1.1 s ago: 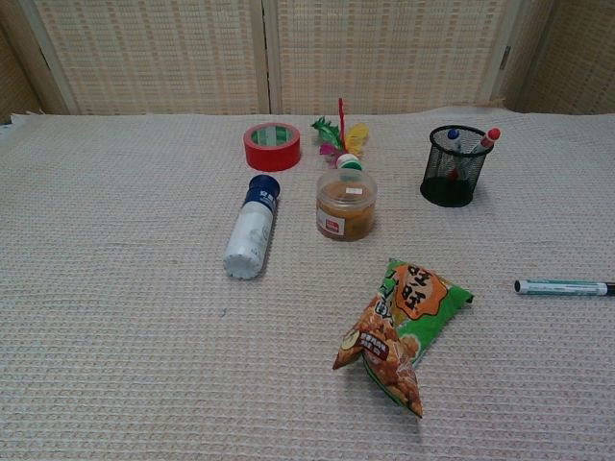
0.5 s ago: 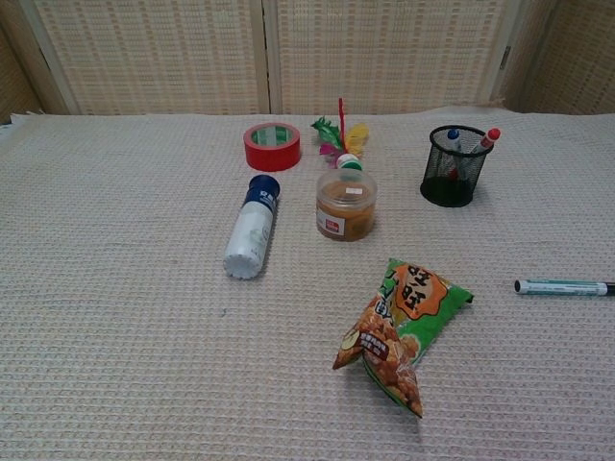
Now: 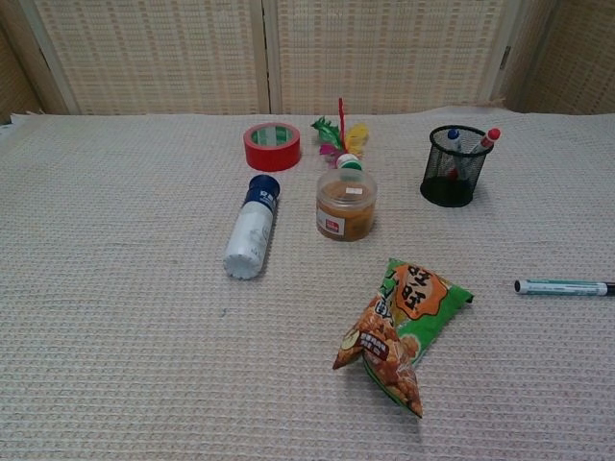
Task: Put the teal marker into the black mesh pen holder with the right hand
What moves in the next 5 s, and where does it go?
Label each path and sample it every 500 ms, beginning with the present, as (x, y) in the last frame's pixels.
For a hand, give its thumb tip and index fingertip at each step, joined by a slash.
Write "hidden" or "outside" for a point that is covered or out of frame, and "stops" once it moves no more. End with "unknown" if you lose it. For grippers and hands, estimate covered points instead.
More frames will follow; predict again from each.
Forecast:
teal marker: (568, 288) (568, 288) (568, 288) (568, 288) (566, 288) (562, 277) (542, 218) (496, 100) (473, 61) (471, 97) (471, 141)
right robot hand: outside outside (602, 300)/(559, 250) (572, 299)/(542, 259) (545, 297)/(530, 269) (532, 285)/(532, 265) (510, 219)/(524, 194) (473, 83)/(492, 61) (455, 36)/(472, 21) (459, 70)/(466, 58) (468, 106)/(461, 99)

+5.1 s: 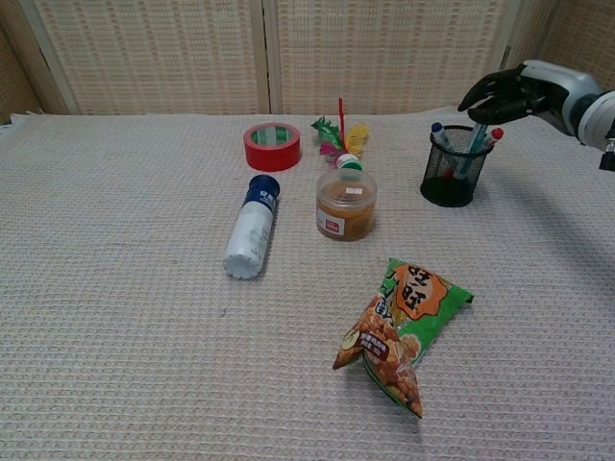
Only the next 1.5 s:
right robot hand: (470, 113)/(460, 108) (470, 64)/(457, 44) outside outside

